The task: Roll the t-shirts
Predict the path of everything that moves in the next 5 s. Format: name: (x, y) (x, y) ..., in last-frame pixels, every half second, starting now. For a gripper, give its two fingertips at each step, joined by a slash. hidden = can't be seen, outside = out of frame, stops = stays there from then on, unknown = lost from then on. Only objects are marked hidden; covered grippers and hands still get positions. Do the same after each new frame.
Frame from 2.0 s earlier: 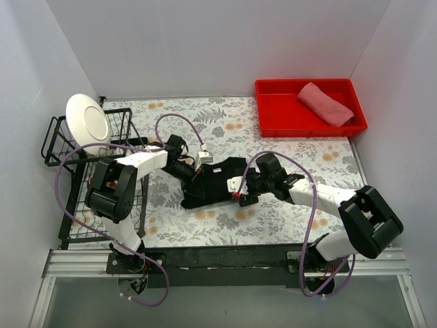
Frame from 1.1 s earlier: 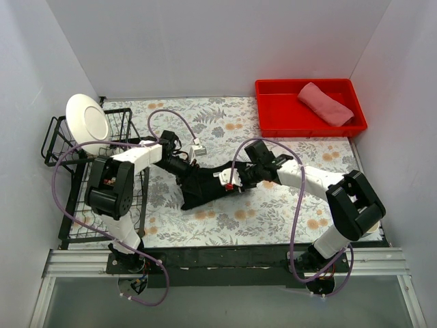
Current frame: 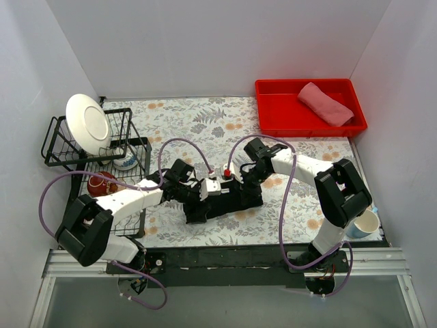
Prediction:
black t-shirt: (223, 201) (223, 200) (225, 198) (229, 193) (231, 193) (242, 192) stops
robot's left gripper: (205, 206)/(207, 220) (202, 206)/(202, 208) (204, 199)/(204, 201) (196, 174)/(199, 182) (213, 187)/(212, 205) (225, 185)/(224, 193) (233, 190)/(232, 194) stops
robot's right gripper: (242, 202)/(241, 200) (244, 204)/(243, 202) (245, 201)/(245, 200) (247, 196)/(247, 196) (248, 196)/(248, 196) (251, 196)/(251, 196) (265, 176)/(267, 166) (257, 197)/(258, 173) (250, 201)/(250, 178) (249, 202)/(248, 180) (249, 207)/(247, 186)

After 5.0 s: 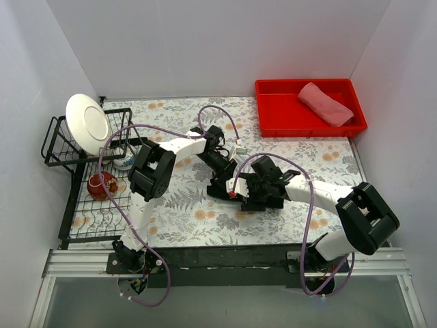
black t-shirt: (244, 193) (242, 190) (246, 155) (285, 111) (308, 97) (307, 95) (293, 103) (296, 106) (323, 105) stops
rolled pink t-shirt: (325, 105) (325, 105) (325, 105) (325, 105) (325, 105) (325, 105) (325, 105) (329, 105) (343, 105) (345, 106) (345, 108)
robot's left gripper: (233, 192)/(233, 193) (231, 185)/(233, 187) (195, 102)/(205, 109) (198, 117)/(207, 122) (197, 126)/(207, 131) (197, 127)/(207, 132) (202, 130)/(211, 136) (205, 132)/(215, 138) (207, 136)/(217, 142) (209, 135)/(219, 141) (210, 128)/(220, 136)
robot's right gripper: (249, 207)/(247, 186) (243, 197)/(243, 193) (247, 160)/(248, 155) (287, 114)/(291, 111) (310, 101)/(314, 98) (308, 99)/(311, 95) (291, 112)/(293, 108) (299, 110)/(301, 107) (326, 114)/(329, 111) (327, 117)/(330, 114) (322, 122)/(339, 110)

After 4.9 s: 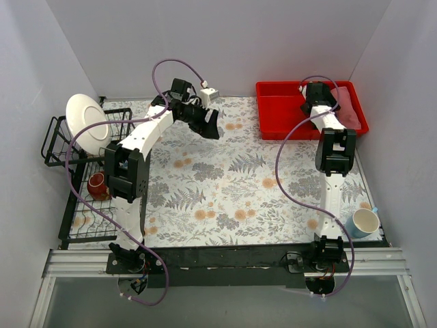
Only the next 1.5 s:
robot's left gripper: (209, 130)/(220, 138) (202, 114)/(214, 124) (184, 106)/(202, 119) (179, 108)/(199, 117)
robot's right gripper: (323, 121)/(339, 110) (316, 121)/(335, 109) (282, 104)/(304, 96) (266, 126)/(288, 117)

